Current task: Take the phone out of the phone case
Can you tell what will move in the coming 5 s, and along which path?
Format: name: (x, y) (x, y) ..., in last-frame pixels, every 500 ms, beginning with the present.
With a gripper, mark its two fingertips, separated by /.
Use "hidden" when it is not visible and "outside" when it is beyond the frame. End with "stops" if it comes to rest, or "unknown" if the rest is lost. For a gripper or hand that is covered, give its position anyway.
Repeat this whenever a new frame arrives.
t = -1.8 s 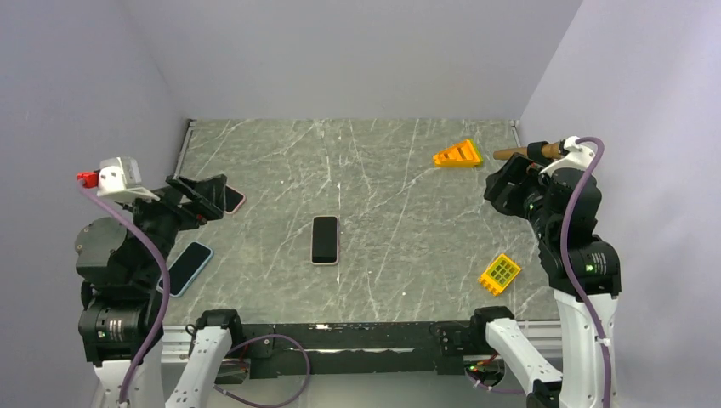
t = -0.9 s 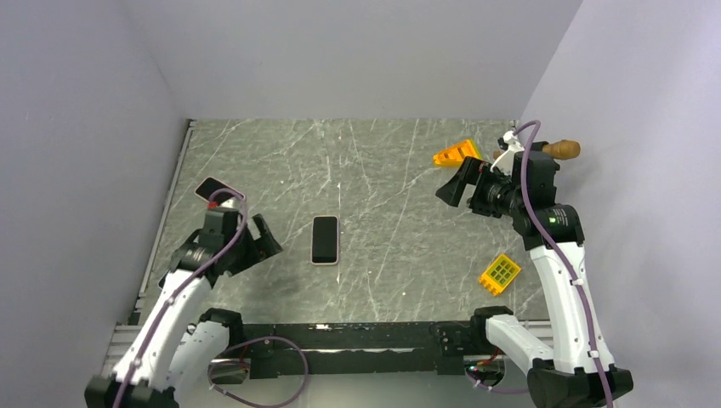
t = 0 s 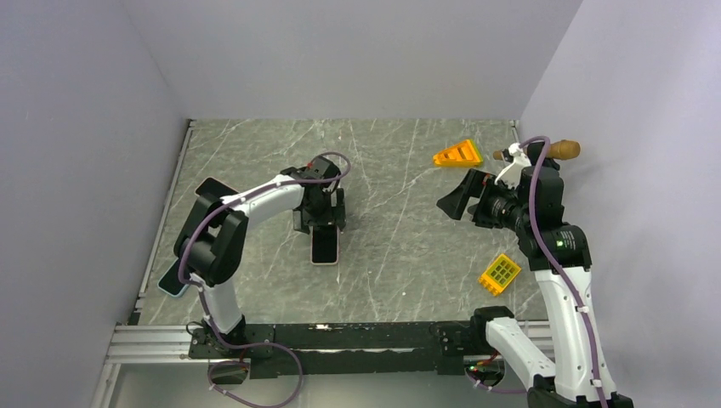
black phone: (324, 240) (324, 240) (323, 240) (320, 252) (328, 254) (331, 255) (330, 255) (327, 252) (339, 257) (350, 251) (345, 238)
beige phone case: (324, 240) (324, 240) (323, 240) (320, 252) (328, 254) (331, 255) (330, 255) (327, 252) (339, 257) (350, 251) (345, 238)
robot's left gripper: (309, 231)/(340, 228) (309, 237)/(339, 235) (311, 237)/(335, 235) (307, 246)/(331, 242) (317, 247)/(338, 235) (322, 248)/(341, 233) (322, 250)/(341, 235) (317, 246)/(337, 230) (306, 238)/(325, 223) (313, 242)/(326, 224) (324, 257)/(328, 237)
robot's right gripper: (439, 202)/(468, 209) (442, 207)/(471, 218) (440, 210)/(470, 222) (422, 232)/(452, 241) (383, 251)/(412, 252) (344, 273)/(359, 268) (344, 265)/(349, 263) (342, 262)/(346, 261) (362, 254)/(365, 255) (369, 242)/(372, 244) (367, 231)/(368, 233)

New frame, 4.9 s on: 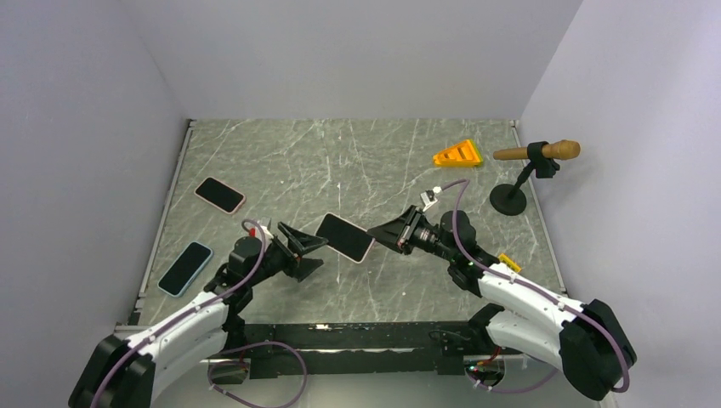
black phone: (345, 238) (345, 239) (341, 233) (340, 233) (340, 234) (341, 239) (338, 245) (333, 249) (330, 244) (329, 233) (325, 241)
beige phone case: (345, 238) (345, 239) (341, 233) (340, 233) (340, 234) (341, 239) (338, 245) (333, 249) (330, 244) (329, 233) (325, 241)
robot's left gripper: (322, 260)/(327, 240) (336, 237)/(335, 229) (334, 226)/(334, 224) (332, 220)/(333, 219) (337, 225)/(338, 225) (339, 228)/(339, 228) (341, 236)/(341, 235) (339, 239)/(339, 238) (342, 231)/(341, 230) (342, 212)/(341, 211) (331, 219)/(331, 218)
robot's right gripper: (368, 231)/(369, 233) (367, 235)/(367, 237) (361, 236)/(367, 240) (362, 256)/(372, 251) (360, 259)/(364, 256) (359, 265)/(359, 264) (356, 279)/(356, 276) (349, 285)/(347, 282) (345, 282)/(344, 278) (342, 266)/(343, 263) (359, 251)/(380, 249)

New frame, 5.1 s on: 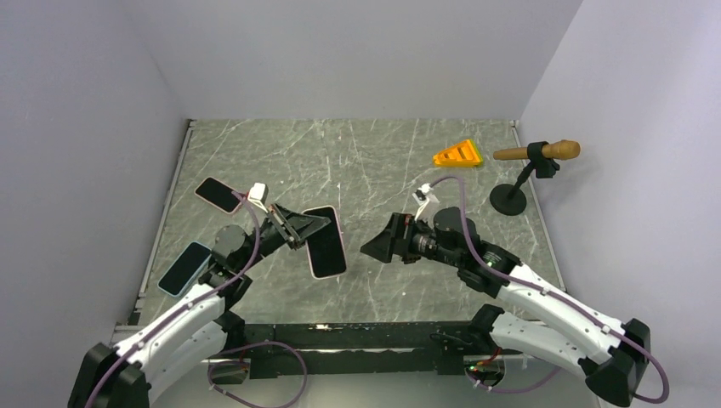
black phone: (324, 242) (321, 241) (322, 242) (322, 243) (321, 242) (319, 241) (317, 241) (316, 241) (318, 240) (346, 228) (365, 219)
beige phone case: (324, 242) (321, 241) (322, 242) (322, 243) (321, 242) (319, 241) (317, 241) (316, 241) (318, 240) (346, 228) (365, 219)
robot's left gripper: (329, 219)/(329, 218) (323, 219)/(323, 218) (324, 221)/(324, 219) (324, 221)/(324, 220) (323, 220)/(324, 219) (322, 220)/(323, 219) (324, 218)/(324, 217) (322, 219)/(322, 217) (325, 220)/(325, 219) (326, 244)/(330, 233) (334, 258)/(343, 253)
robot's right gripper: (362, 248)/(384, 247) (347, 253)/(352, 254) (342, 258)/(346, 259) (341, 259)/(345, 261) (342, 264)/(346, 265) (337, 264)/(341, 265) (331, 268)/(335, 269) (325, 263)/(328, 265) (319, 262)/(320, 263) (343, 244)/(344, 245) (363, 236)/(364, 237)

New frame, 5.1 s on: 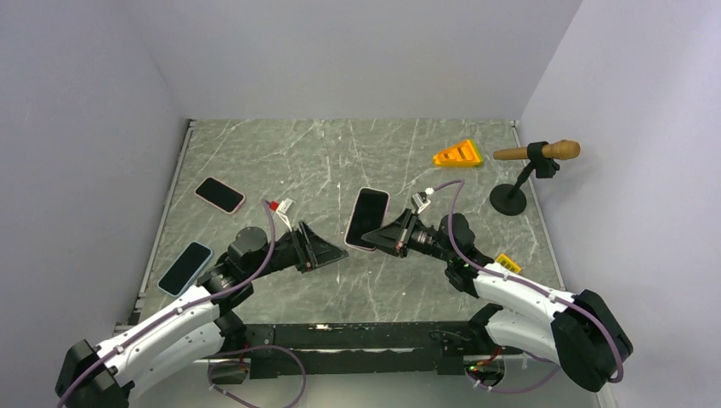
black phone: (366, 219) (367, 221) (367, 219) (363, 222) (361, 222) (360, 220) (362, 219) (365, 209) (362, 211) (355, 220) (353, 212)
beige phone case: (366, 219) (367, 221) (367, 219) (363, 222) (361, 222) (360, 220) (362, 219) (365, 209) (362, 211) (355, 220) (353, 212)
robot's left gripper: (339, 255)/(347, 251) (345, 248)/(350, 245) (349, 244)/(351, 243) (335, 239)/(335, 239) (332, 250)/(346, 253) (340, 241)/(346, 243) (348, 241)/(349, 241) (349, 232)/(350, 233) (341, 236)/(342, 239) (331, 238)/(345, 257) (336, 242)/(346, 254)
robot's right gripper: (363, 237)/(363, 238) (364, 239)/(364, 240) (363, 238)/(363, 239) (361, 240)/(360, 241) (359, 240)/(359, 241) (358, 238)/(358, 239) (358, 239)/(358, 240) (359, 230)/(359, 231) (357, 232)/(357, 233) (353, 240)/(353, 241) (347, 232)/(347, 234)

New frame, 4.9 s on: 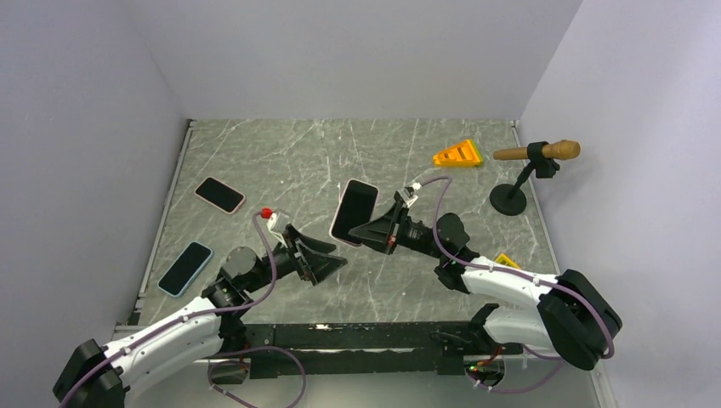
black phone: (354, 212) (351, 211) (350, 206) (350, 207) (350, 210) (376, 222) (404, 236) (407, 244) (406, 247) (402, 248) (416, 238)
beige phone case: (354, 212) (351, 211) (350, 206) (350, 207) (328, 214) (321, 221) (327, 209) (332, 172) (308, 148) (299, 143) (299, 143)
robot's left gripper: (335, 246)/(346, 259) (341, 238)/(347, 243) (338, 237)/(344, 236) (338, 233)/(339, 232) (313, 235)/(313, 235) (316, 239)/(316, 239) (311, 245)/(311, 245) (317, 190)/(317, 190) (282, 158)/(299, 139) (270, 222)/(295, 208) (292, 257)/(314, 249)
robot's right gripper: (349, 232)/(349, 233) (344, 231)/(344, 233) (340, 226)/(340, 227) (338, 226)/(338, 227) (333, 235)/(333, 236) (366, 236)/(367, 237) (399, 261)/(401, 262) (400, 266)/(402, 267) (399, 268)/(401, 268) (394, 270)/(396, 270) (410, 256)/(413, 257)

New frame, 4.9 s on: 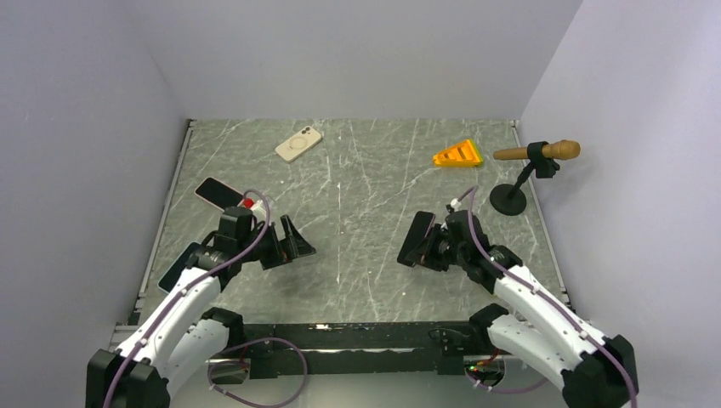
phone in pink case: (220, 195) (220, 195) (220, 195) (220, 195) (220, 195) (220, 195) (220, 195) (220, 196) (234, 207) (270, 229) (308, 249)
robot's left gripper: (292, 258)/(314, 250) (290, 256)/(311, 251) (291, 256)/(311, 251) (282, 254)/(305, 246) (244, 255)/(269, 233) (219, 223)/(238, 198) (218, 213)/(237, 191) (219, 209)/(233, 195) (223, 222)/(238, 206) (268, 236)/(285, 224) (299, 262)/(319, 263)
robot's right gripper: (408, 257)/(410, 258) (416, 240)/(417, 241) (416, 242)/(419, 243) (415, 221)/(444, 222) (358, 273)/(383, 269) (361, 260)/(385, 255) (366, 255)/(390, 251) (366, 255)/(391, 251) (372, 253)/(397, 250) (369, 258)/(395, 257) (360, 249)/(385, 252)

